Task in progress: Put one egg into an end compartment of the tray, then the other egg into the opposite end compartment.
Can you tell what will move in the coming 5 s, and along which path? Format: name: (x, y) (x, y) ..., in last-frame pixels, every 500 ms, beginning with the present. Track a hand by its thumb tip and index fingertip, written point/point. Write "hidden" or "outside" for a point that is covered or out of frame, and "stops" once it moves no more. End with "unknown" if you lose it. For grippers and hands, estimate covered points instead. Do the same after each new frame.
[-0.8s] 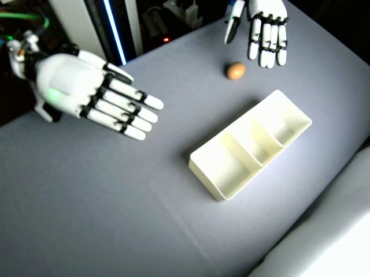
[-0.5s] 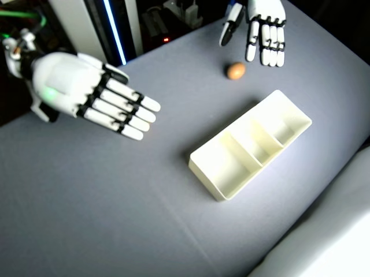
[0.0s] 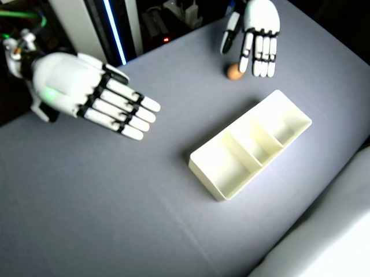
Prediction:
brown egg: (236, 71) (234, 70) (245, 63) (271, 86) (273, 122) (280, 136) stops
left robot hand: (128, 81)/(159, 109) (128, 81)/(158, 109) (130, 81)/(160, 108) (130, 83)/(159, 110) (130, 83)/(160, 109) (127, 85)/(160, 109) (125, 108)/(156, 126) (129, 100)/(157, 114) (132, 92)/(159, 102) (120, 77)/(155, 95) (114, 78)/(150, 99)
right robot hand: (223, 53)/(242, 72) (229, 63)/(237, 80) (242, 58)/(249, 76) (265, 82)/(277, 98) (262, 99)/(292, 123) (269, 76)/(298, 91) (263, 56)/(287, 62) (258, 51)/(285, 59) (254, 46)/(282, 55) (255, 45)/(285, 53) (256, 44)/(286, 53)

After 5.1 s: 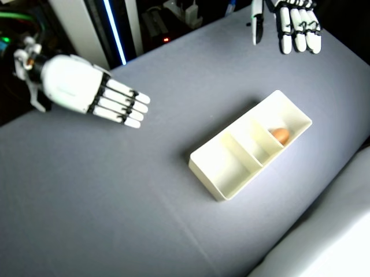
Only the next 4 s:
brown egg: hidden hidden hidden hidden hidden hidden (201, 143) (211, 153) (226, 169)
left robot hand: (114, 79)/(149, 101) (119, 87)/(154, 109) (118, 100)/(150, 116) (126, 105)/(145, 110) (140, 101)/(158, 108) (165, 107)/(184, 113) (199, 120)/(219, 123) (221, 112)/(254, 120) (237, 90)/(288, 108)

